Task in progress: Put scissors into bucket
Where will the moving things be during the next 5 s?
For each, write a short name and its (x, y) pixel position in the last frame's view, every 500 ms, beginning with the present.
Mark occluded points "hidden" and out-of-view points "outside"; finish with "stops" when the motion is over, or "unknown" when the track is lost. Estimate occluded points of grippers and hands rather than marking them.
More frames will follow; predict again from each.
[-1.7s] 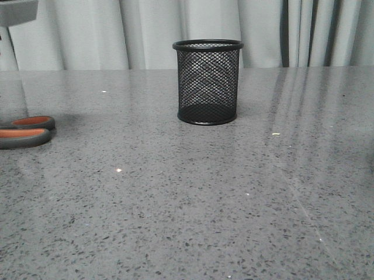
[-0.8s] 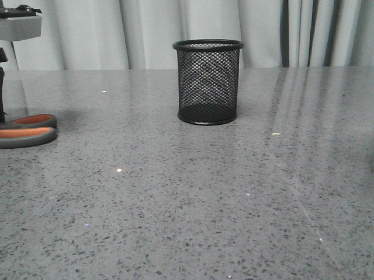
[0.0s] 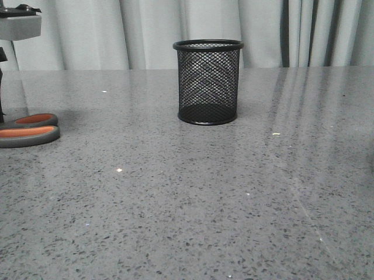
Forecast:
grey and orange scissors: (27, 131) (28, 129) (29, 49) hidden hidden hidden hidden hidden hidden hidden hidden

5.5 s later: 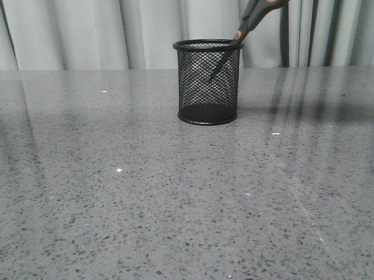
grey and orange scissors: (250, 21) (234, 37) stops

